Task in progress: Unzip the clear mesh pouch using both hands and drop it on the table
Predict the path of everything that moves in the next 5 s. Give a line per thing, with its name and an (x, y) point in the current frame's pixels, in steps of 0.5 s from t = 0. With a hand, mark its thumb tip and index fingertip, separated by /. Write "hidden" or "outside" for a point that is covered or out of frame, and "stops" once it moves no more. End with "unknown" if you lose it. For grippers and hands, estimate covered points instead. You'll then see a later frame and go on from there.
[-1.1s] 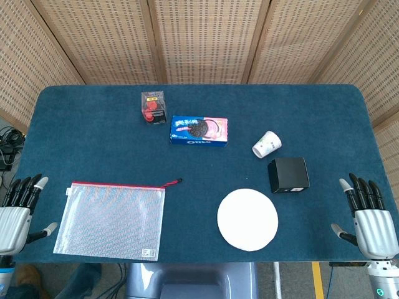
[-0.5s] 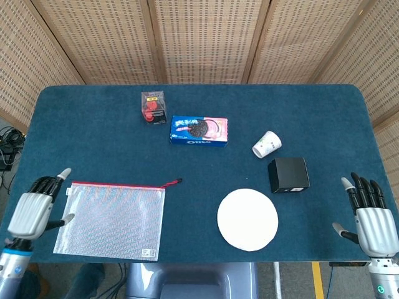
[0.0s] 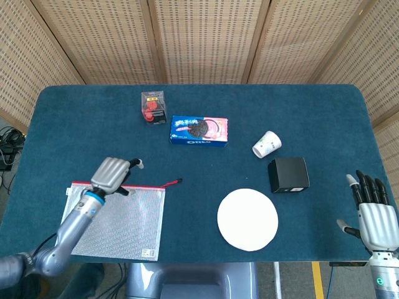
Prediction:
clear mesh pouch with red zipper: (112, 221) (112, 221) (112, 221) (112, 221) (112, 221) (112, 221) (113, 220) (118, 218) (135, 211) (145, 205) (149, 203)
left robot hand: (133, 192)/(142, 167) (165, 184)/(170, 173) (172, 185)/(176, 177) (173, 186)/(176, 180) (173, 186)/(176, 181) (173, 186)/(176, 183) (174, 186)/(175, 183) (177, 182)/(178, 178) (186, 174)/(188, 170) (190, 170)/(193, 166) (191, 168)/(194, 164)
right robot hand: (338, 221)/(348, 175) (341, 220)/(350, 175) (341, 220)/(351, 175) (341, 221)/(351, 175) (340, 221)/(350, 175) (342, 220)/(352, 175) (341, 220)/(352, 175) (332, 218)/(341, 173) (291, 205)/(292, 161) (243, 198)/(241, 168) (214, 197)/(214, 176)

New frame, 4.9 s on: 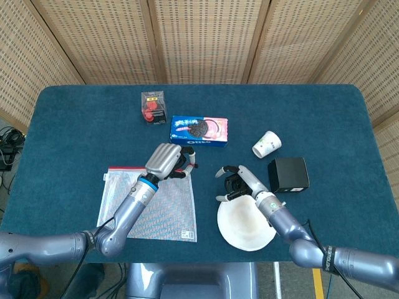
clear mesh pouch with red zipper: (148, 203) (151, 203) (153, 202) (154, 202) (154, 202) (155, 201) (159, 200) (165, 195) (172, 190) (183, 180) (195, 168)
left robot hand: (191, 168)/(193, 164) (193, 168)/(196, 164) (196, 168)/(198, 164) (196, 168)/(199, 164) (197, 168)/(199, 164) (197, 168)/(199, 164) (195, 168)/(197, 164) (185, 163)/(187, 159) (176, 158)/(178, 154) (158, 151)/(160, 147) (137, 144)/(138, 140)
right robot hand: (217, 198)/(216, 176) (204, 192)/(206, 173) (195, 186)/(199, 173) (194, 179)/(197, 169) (195, 179)/(197, 170) (196, 178)/(198, 171) (197, 175)/(199, 167) (200, 167)/(200, 161) (203, 160)/(203, 155) (218, 149)/(220, 143) (241, 140)/(243, 133)

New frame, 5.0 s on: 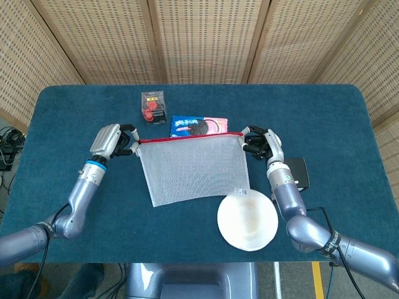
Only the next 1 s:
left robot hand: (137, 144)/(138, 140) (132, 142)/(133, 138) (133, 154)/(129, 110)
right robot hand: (241, 140)/(243, 133) (249, 140)/(251, 133) (241, 156)/(261, 119)

